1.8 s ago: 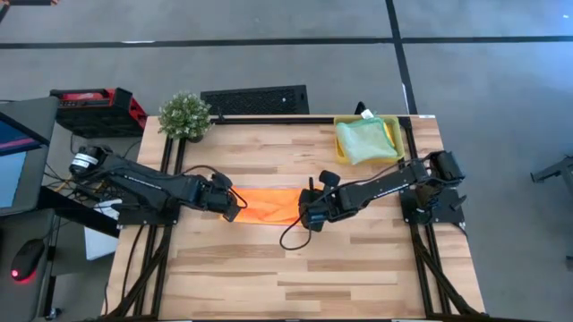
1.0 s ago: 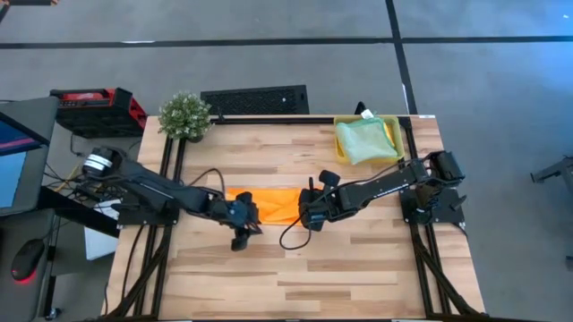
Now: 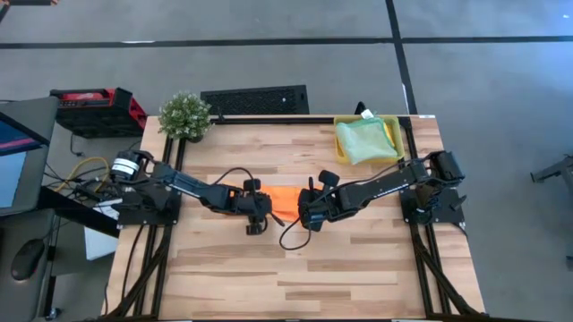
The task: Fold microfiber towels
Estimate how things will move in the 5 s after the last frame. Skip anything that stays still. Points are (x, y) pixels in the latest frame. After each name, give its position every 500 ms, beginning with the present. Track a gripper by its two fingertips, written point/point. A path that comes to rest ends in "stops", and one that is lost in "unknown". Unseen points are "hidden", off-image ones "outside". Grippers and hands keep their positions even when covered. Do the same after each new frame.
orange microfiber towel: (273, 205) (273, 200) (273, 197) stops
robot's left gripper: (266, 204)/(267, 213) (266, 207)/(266, 216) (263, 205)/(262, 214) (262, 194)/(262, 203) (260, 194)/(261, 202) (263, 182)/(263, 188) (267, 172)/(268, 177) (267, 175)/(268, 181) (242, 192)/(242, 197) (228, 197)/(228, 202) (225, 197)/(225, 198)
robot's right gripper: (309, 195)/(309, 195) (309, 188)/(309, 188) (309, 180)/(309, 180) (309, 180)/(309, 180) (309, 181)/(309, 180) (309, 183)/(309, 183) (309, 182)/(309, 181) (311, 175)/(315, 170) (305, 190)/(310, 179) (304, 199)/(309, 187) (305, 199)/(309, 187)

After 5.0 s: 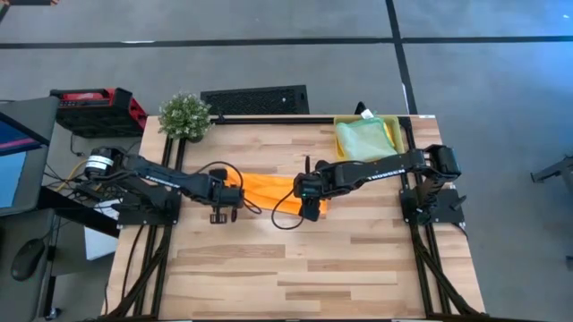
orange microfiber towel: (274, 193) (283, 195) (296, 195) (310, 195) (311, 194) (313, 194) (313, 193) (313, 193) (314, 194) stops
robot's left gripper: (225, 197)/(225, 198) (250, 190)/(250, 190) (276, 188)/(276, 188) (305, 183)/(305, 183) (318, 171)/(318, 171) (316, 177)/(316, 179) (320, 184)/(318, 193) (288, 180)/(287, 189) (262, 168)/(264, 179) (250, 161)/(253, 172) (250, 161)/(252, 171)
robot's right gripper: (305, 199)/(309, 187) (312, 190)/(318, 178) (319, 185)/(325, 174) (330, 186)/(338, 174) (334, 189)/(341, 177) (334, 188)/(341, 177) (334, 189)/(342, 177) (331, 192)/(337, 179) (313, 190)/(318, 179) (315, 208)/(318, 197) (315, 207)/(318, 194)

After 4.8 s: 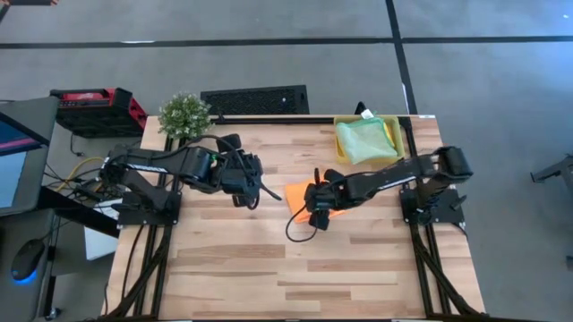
orange microfiber towel: (314, 199) (314, 198) (313, 198) (312, 194) (304, 185) (329, 152) (350, 136) stops
robot's right gripper: (313, 206)/(317, 193) (330, 216)/(328, 203) (334, 214)/(332, 202) (333, 205)/(332, 196) (326, 183)/(326, 183) (328, 145)/(328, 145) (357, 129)/(357, 129) (376, 128)/(377, 128) (376, 130)/(380, 126) (370, 130)/(378, 120) (338, 160)/(340, 149)

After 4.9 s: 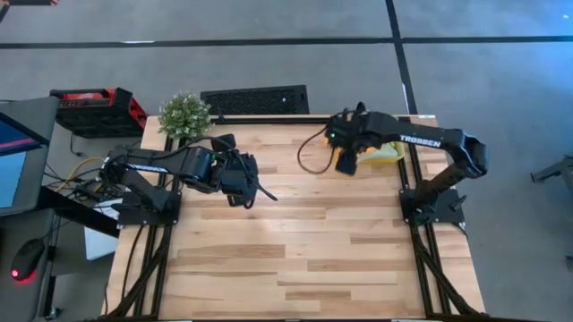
robot's left gripper: (243, 161)/(246, 171) (242, 161)/(245, 171) (242, 161)/(245, 171) (238, 165)/(240, 176) (222, 167)/(223, 168) (223, 179)/(223, 179) (214, 178)/(214, 178) (216, 182)/(216, 182) (222, 189)/(222, 189) stops
robot's right gripper: (346, 152)/(350, 141) (335, 161)/(336, 152) (342, 145)/(345, 137) (337, 150)/(340, 141) (343, 164)/(344, 163) (356, 180)/(356, 179) (360, 185)/(360, 184) (355, 189)/(355, 189) stops

